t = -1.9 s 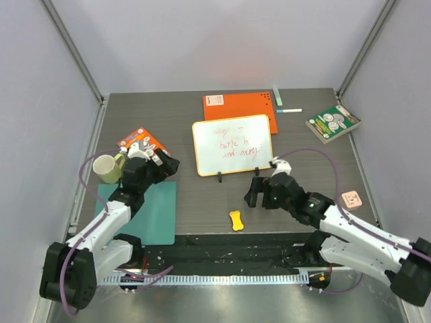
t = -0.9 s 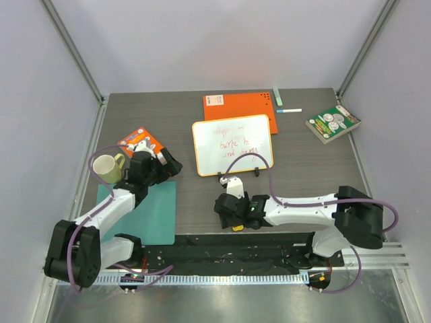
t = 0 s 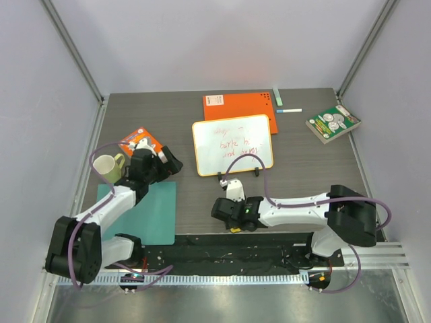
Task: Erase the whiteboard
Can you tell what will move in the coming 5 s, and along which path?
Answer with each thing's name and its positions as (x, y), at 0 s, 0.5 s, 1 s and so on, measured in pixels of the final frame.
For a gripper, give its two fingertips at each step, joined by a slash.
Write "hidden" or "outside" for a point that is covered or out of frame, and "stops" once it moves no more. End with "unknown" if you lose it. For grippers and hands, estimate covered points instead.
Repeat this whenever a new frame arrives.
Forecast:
yellow bone-shaped eraser: (235, 222) (236, 218) (245, 173) (245, 148) hidden hidden hidden hidden hidden hidden hidden
robot's left gripper: (163, 172)/(181, 164) (165, 166)/(183, 158) (186, 145)/(200, 141) (204, 133)/(205, 133) stops
robot's right gripper: (229, 220)/(240, 217) (234, 216)/(241, 214) (247, 166)/(255, 165) (242, 146)/(250, 145) (244, 140)/(251, 139) (244, 142)/(251, 141) (221, 138)/(228, 137) (253, 127)/(259, 127) (252, 135)/(258, 134) (229, 130)/(236, 129) (259, 128)/(265, 128)

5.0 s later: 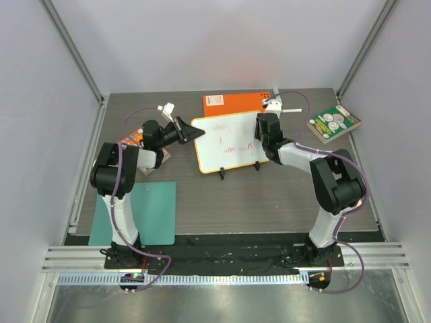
robot's left gripper: (204, 132)/(205, 132) (204, 132)/(204, 132) (202, 132)/(203, 132) (201, 133)/(201, 133) (202, 133)/(203, 132) (203, 133)/(204, 132) (203, 133)/(204, 133) (206, 136)/(206, 136) (208, 139)/(208, 139) (203, 142)/(203, 142) (203, 142)/(203, 142)
robot's right gripper: (259, 128)/(265, 128) (256, 131)/(262, 131) (232, 141)/(239, 139) (205, 128)/(211, 125) (216, 121)/(223, 120) (224, 117)/(230, 116) (216, 140)/(223, 138) (229, 147)/(235, 146) (254, 145)/(260, 145) (251, 144)/(258, 144) (258, 135)/(264, 135)

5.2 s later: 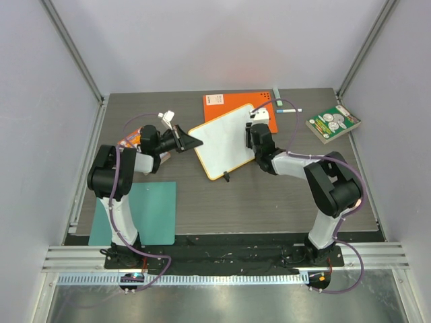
yellow bone-shaped eraser: hidden hidden hidden hidden (244, 110) hidden (272, 136) (275, 172) (269, 178) stops
robot's left gripper: (202, 143)/(203, 142) (202, 142)/(203, 142) (202, 142)/(203, 142) (202, 143)/(203, 143) (203, 143)/(203, 142) (203, 143)/(203, 143) (203, 143)/(204, 143) (200, 141)/(204, 141) (183, 139)/(193, 136) (208, 153)/(208, 153) (229, 190)/(230, 190)
robot's right gripper: (249, 135)/(255, 134) (243, 138)/(250, 138) (260, 140)/(267, 142) (248, 121)/(254, 122) (244, 106)/(251, 107) (261, 119)/(267, 121) (273, 138)/(279, 140) (273, 169)/(281, 172) (268, 167)/(287, 174) (269, 166)/(289, 174) (271, 167)/(292, 175)

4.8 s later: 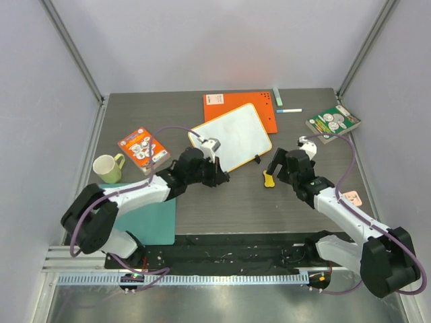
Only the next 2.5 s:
robot's left gripper: (227, 178)/(227, 178) (230, 185)/(230, 185) (226, 178)/(226, 178) (224, 174)/(225, 174) (213, 151)/(233, 160) unknown
robot's right gripper: (270, 166)/(291, 174) (273, 166)/(294, 174) (277, 166)/(299, 175) (277, 167)/(299, 175) (279, 153)/(302, 161) unknown

